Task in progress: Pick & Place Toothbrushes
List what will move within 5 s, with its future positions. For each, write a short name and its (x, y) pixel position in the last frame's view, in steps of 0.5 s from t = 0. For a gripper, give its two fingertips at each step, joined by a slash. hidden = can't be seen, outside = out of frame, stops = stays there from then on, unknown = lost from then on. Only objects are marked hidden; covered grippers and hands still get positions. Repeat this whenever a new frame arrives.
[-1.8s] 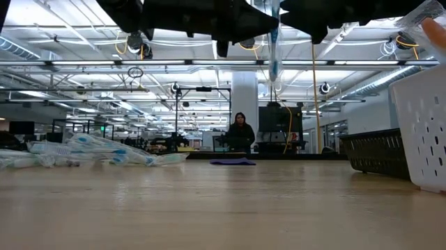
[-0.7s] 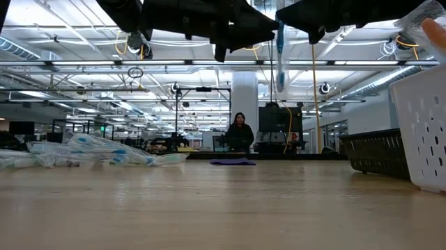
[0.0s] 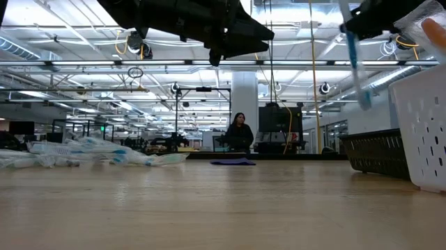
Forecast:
wrapped blue toothbrush: (353, 52) (387, 62) (384, 83) (356, 117) (300, 167) (300, 167) (300, 167) (300, 167) (302, 168) (313, 169) (312, 168)
robot's left gripper: (268, 45)/(272, 35) (268, 45)/(272, 35) (268, 44)/(272, 34) (268, 44)/(272, 34) (267, 49)/(271, 38) (255, 94)/(264, 80) (264, 137)/(277, 127) (275, 151)/(290, 143) (282, 170)/(299, 163) (292, 172)/(308, 163) (302, 168)/(302, 168)
robot's right gripper: (345, 28)/(344, 29) (379, 46)/(376, 47) (385, 62)/(374, 63) (398, 59)/(377, 63) (398, 63)/(379, 67) (392, 62)/(374, 66) (391, 60)/(373, 64) stops

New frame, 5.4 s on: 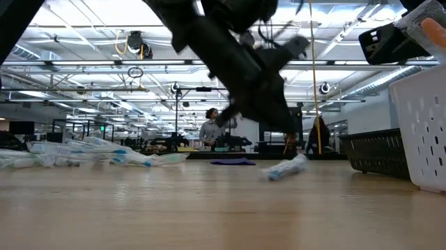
wrapped blue toothbrush: (287, 167) (284, 167) (284, 167) (284, 167) (280, 154) (284, 109) (306, 54) (317, 36) (318, 34) (321, 40) (341, 47)
robot's left gripper: (293, 129)/(293, 129) (281, 130)/(285, 127) (281, 146)/(297, 137) (279, 168)/(297, 161) (289, 165)/(290, 165) (280, 95)/(281, 95) (305, 49)/(306, 49) (314, 33)/(314, 33) (313, 33)/(314, 33) (309, 38)/(317, 32) (283, 37)/(292, 31)
robot's right gripper: (390, 57)/(372, 62) (389, 56)/(371, 60) (388, 63)/(370, 67) (387, 60)/(369, 64) (380, 61)/(364, 65) (378, 59)/(363, 64) (347, 47)/(339, 53) (328, 25)/(323, 33) (321, 24)/(321, 25) (322, 30)/(321, 30) (343, 38)/(342, 39)

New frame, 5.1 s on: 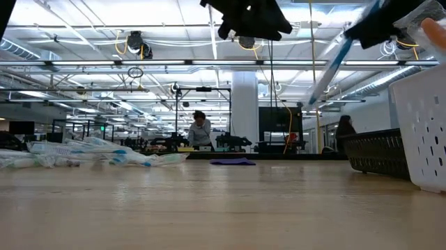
wrapped blue toothbrush: (345, 49) (379, 68) (393, 74) (396, 87) (390, 101) (389, 116) (389, 124) stops
wrapped pink toothbrush: (151, 158) (151, 158) (151, 158) (151, 158) (151, 158) (151, 158) (151, 158) (151, 158) (151, 158) (152, 155) (174, 122)
robot's left gripper: (281, 37)/(291, 30) (273, 51)/(282, 46) (272, 52)/(281, 48) (272, 52)/(281, 47) (270, 55)/(279, 51) (258, 65)/(267, 63) (190, 116)/(196, 118) (152, 147)/(156, 149) (137, 159)/(141, 162) (141, 162)/(142, 162) (166, 128)/(166, 128)
robot's right gripper: (347, 33)/(347, 33) (376, 52)/(374, 53) (392, 71)/(391, 71) (394, 81)/(388, 81) (416, 78)/(397, 83) (403, 74)/(385, 78) (384, 53)/(367, 58) (381, 47)/(364, 53) (376, 39)/(360, 45) stops

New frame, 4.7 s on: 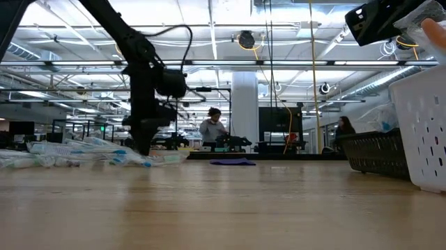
wrapped pink toothbrush: (153, 154) (187, 100) (234, 30) (258, 2) (280, 4) (278, 9) (277, 13) (275, 16) (297, 7) (336, 1) hidden
robot's left gripper: (146, 156)/(146, 156) (188, 102)/(188, 101) (232, 36)/(232, 36) outside (284, 10)/(284, 10) (283, 22)/(283, 22) (281, 26)/(282, 26) (276, 32)/(280, 28) (259, 38)/(265, 31) (255, 47)/(260, 42) (255, 47)/(260, 42)
robot's right gripper: (376, 39)/(359, 45) (371, 31)/(355, 37) (325, 19)/(317, 25) outside/(296, 7) (282, 2)/(281, 10) outside/(277, 5) (275, 4)/(274, 5) (276, 5)/(276, 5) outside outside outside

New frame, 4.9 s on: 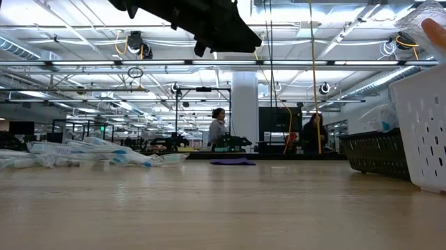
wrapped gray toothbrush: (120, 154) (120, 154) (120, 154) (120, 154) (120, 154) (120, 154) (120, 154) (120, 154) (119, 154) (117, 153) (125, 141)
wrapped blue and white toothbrush: (117, 153) (117, 153) (117, 153) (117, 153) (117, 153) (117, 153) (117, 153) (117, 153) (118, 152) (118, 150) (128, 142)
robot's left gripper: (255, 47)/(260, 42) (255, 47)/(260, 42) (255, 47)/(260, 42) (255, 48)/(260, 43) (248, 56)/(253, 52) (179, 94)/(185, 93) (150, 123)/(154, 122) (138, 153)/(141, 154) (139, 158)/(142, 160) (141, 158)/(141, 158) (154, 130)/(154, 130)
robot's right gripper: outside outside outside outside outside outside/(345, 1) (306, 35)/(301, 41) (301, 48)/(298, 53) stops

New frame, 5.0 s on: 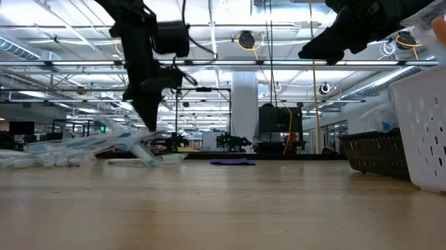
wrapped gray toothbrush: (125, 141) (160, 103) (201, 71) (241, 48) (268, 45) (273, 49) (302, 49) (337, 47) (373, 45) (417, 41) (432, 41)
wrapped blue and white toothbrush: (128, 142) (154, 161) stops
robot's left gripper: (154, 130)/(154, 130) (181, 79)/(181, 79) (214, 35)/(214, 35) (246, 10)/(246, 10) (267, 6)/(267, 6) (269, 6)/(269, 6) (269, 8)/(269, 7) (261, 15)/(264, 11) (260, 23)/(262, 18) stops
robot's right gripper: (302, 51)/(299, 55) (302, 51)/(299, 56) (301, 49)/(298, 54) (293, 38)/(291, 44) (283, 33)/(281, 41) (271, 35)/(270, 42) (270, 39)/(270, 40) (295, 28)/(295, 29) (362, 27)/(361, 27) (436, 14)/(435, 15) outside

